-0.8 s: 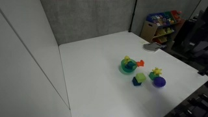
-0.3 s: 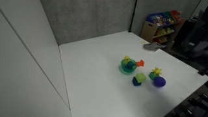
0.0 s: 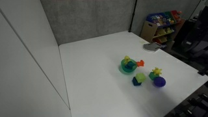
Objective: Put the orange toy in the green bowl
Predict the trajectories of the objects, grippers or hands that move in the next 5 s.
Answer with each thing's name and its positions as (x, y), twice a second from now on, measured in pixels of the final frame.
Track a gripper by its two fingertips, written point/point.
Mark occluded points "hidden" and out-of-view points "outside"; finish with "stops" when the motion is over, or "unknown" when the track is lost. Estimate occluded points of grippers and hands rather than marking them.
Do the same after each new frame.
orange toy fish: (140, 64) (140, 64) (140, 64) (140, 64) (140, 64) (140, 64) (140, 64) (140, 63) (139, 56) (135, 53) (132, 58)
gripper: (198, 42)/(188, 48) (186, 43)/(175, 46) (172, 47)/(162, 49) (161, 52)/(152, 53) (154, 55)/(146, 56) (150, 59)/(142, 60) (147, 62)/(141, 62) (143, 62)/(142, 62) (143, 55)/(141, 55) (138, 51)/(137, 51) (135, 56)/(133, 56)

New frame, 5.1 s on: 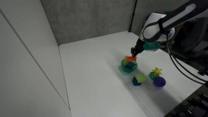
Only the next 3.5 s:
orange toy fish: (131, 59) (132, 63) (132, 66) stops
gripper: (135, 57)/(133, 57) (135, 61)/(134, 61) (138, 61)/(133, 62) (141, 59)/(133, 61) (148, 52)/(140, 54) (162, 43)/(153, 46) (177, 37)/(168, 41) (188, 32)/(177, 36)

